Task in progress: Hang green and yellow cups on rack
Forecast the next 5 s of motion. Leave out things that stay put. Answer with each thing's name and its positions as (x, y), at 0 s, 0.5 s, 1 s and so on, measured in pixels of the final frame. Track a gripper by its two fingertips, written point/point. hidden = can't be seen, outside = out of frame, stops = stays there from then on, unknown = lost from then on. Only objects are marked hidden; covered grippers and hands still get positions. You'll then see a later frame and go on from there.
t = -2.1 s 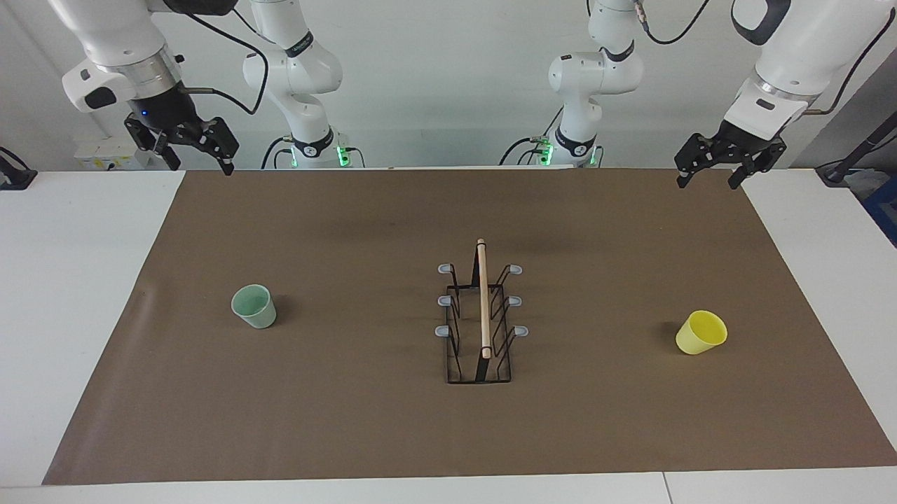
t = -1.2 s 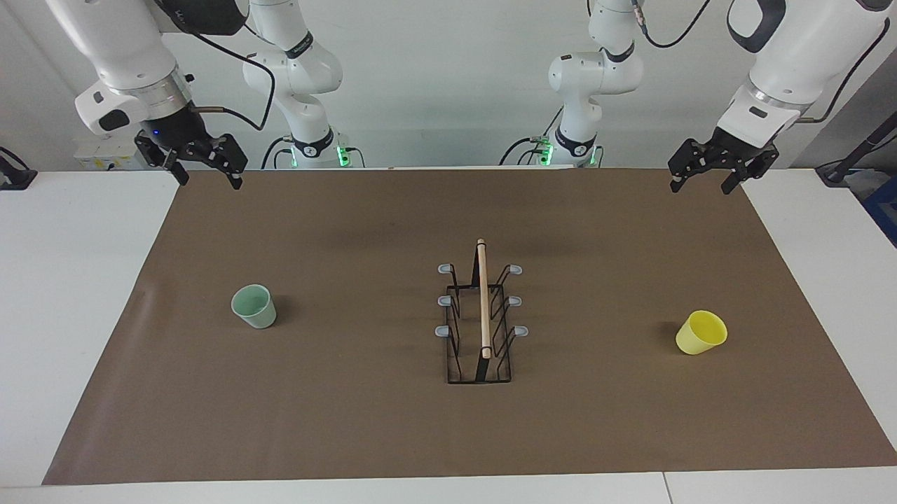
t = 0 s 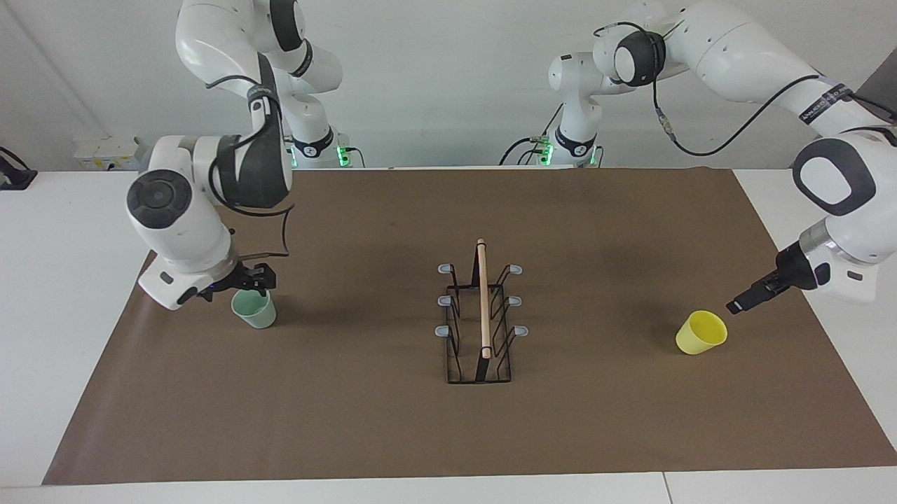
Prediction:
green cup: (254, 305) (254, 305) (254, 305) (254, 305) (253, 305) (250, 306) (249, 307) (259, 306) (287, 300) (317, 287) (342, 274)
yellow cup: (701, 332) (701, 332) (701, 332) (701, 332) (701, 332) (701, 332) (704, 331) (712, 316) (701, 286) (662, 278) (636, 284)
robot's left gripper: (733, 309)/(760, 291) (745, 342)/(753, 314) (755, 357)/(744, 321) (740, 352)/(719, 316) (733, 348)/(703, 316) (717, 354)/(685, 323) (709, 352)/(684, 330) (722, 338)/(695, 315) (719, 305)/(698, 282) (666, 297)/(666, 275) (636, 307)/(650, 288)
robot's right gripper: (212, 298)/(262, 293) (247, 315)/(282, 290) (266, 330)/(276, 295) (270, 322)/(273, 288) (265, 319)/(268, 287) (254, 326)/(257, 295) (247, 330)/(249, 304) (256, 327)/(263, 306) (278, 317)/(295, 296) (305, 301)/(329, 282) (331, 286)/(360, 265)

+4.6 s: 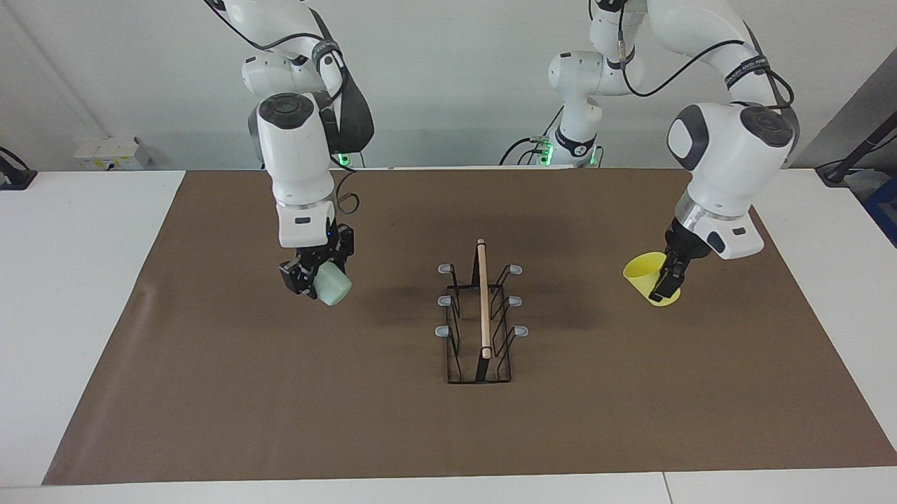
green cup: (327, 281) (348, 271) (366, 260) (377, 243) (392, 227) (413, 223) (428, 228) (432, 239) (436, 250) (440, 256) (443, 259)
yellow cup: (652, 277) (629, 287) (604, 294) (572, 279) (547, 259) (546, 257) (533, 265) (523, 270) (513, 275) stops
robot's left gripper: (657, 298)/(662, 276) (627, 310)/(645, 293) (593, 310)/(617, 293) (565, 291)/(587, 278) (542, 269)/(566, 258) (544, 266)/(567, 256) (529, 275)/(551, 265) (517, 273)/(541, 264) (509, 271)/(540, 259) (511, 278)/(548, 264) (554, 289)/(596, 278)
robot's right gripper: (312, 297)/(338, 278) (339, 284)/(368, 261) (361, 283)/(389, 257) (370, 265)/(396, 236) (393, 250)/(417, 220) (416, 244)/(435, 213) (432, 247)/(445, 214) (432, 268)/(443, 236) (442, 268)/(453, 237) (442, 277)/(453, 246) (447, 278)/(459, 249)

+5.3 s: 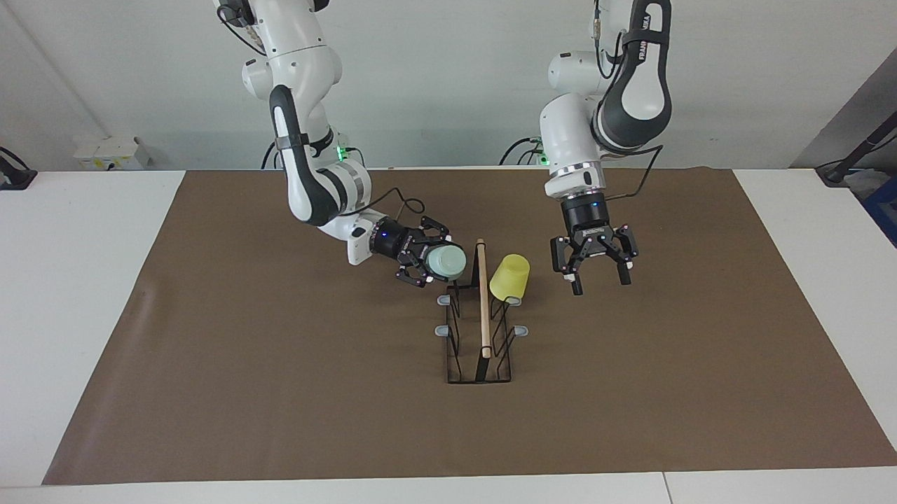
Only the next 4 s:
green cup: (446, 260) (450, 277) stops
robot's left gripper: (583, 294)/(626, 284) (613, 302)/(657, 290) (633, 300)/(680, 288) (645, 290)/(697, 281) (664, 250)/(716, 249) (674, 207)/(721, 209) (677, 184)/(723, 187) (669, 179)/(717, 183) (667, 179)/(715, 183)
robot's right gripper: (450, 279)/(462, 251) (442, 289)/(461, 254) (417, 294)/(445, 260) (370, 285)/(400, 258) (302, 293)/(329, 270) (240, 289)/(263, 260) (221, 286)/(263, 259) (205, 263)/(257, 249) (195, 221)/(247, 218)

